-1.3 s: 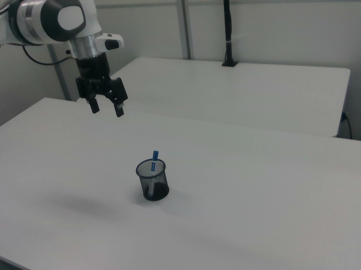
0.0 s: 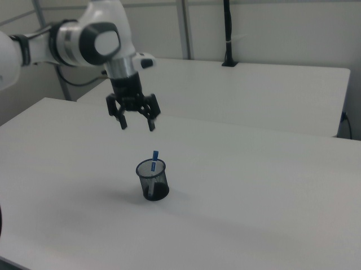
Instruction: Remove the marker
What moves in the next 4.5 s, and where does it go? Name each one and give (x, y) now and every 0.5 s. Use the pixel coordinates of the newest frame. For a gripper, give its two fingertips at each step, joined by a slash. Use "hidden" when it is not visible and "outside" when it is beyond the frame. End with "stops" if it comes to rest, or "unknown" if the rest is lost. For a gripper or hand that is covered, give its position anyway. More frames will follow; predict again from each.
blue and white marker: (153, 174) (153, 174) (153, 174) (154, 164) (139, 144) (125, 145) (121, 158) (117, 172) (116, 177) (116, 177)
gripper: (152, 129)/(126, 128) (162, 153)/(145, 152) (158, 157)/(153, 157) (161, 152)/(156, 151) (148, 122)/(143, 121) (113, 128)/(109, 127) (114, 148)/(109, 147) (123, 143)/(104, 139) (113, 116)/(92, 113) (112, 104)/(91, 100)

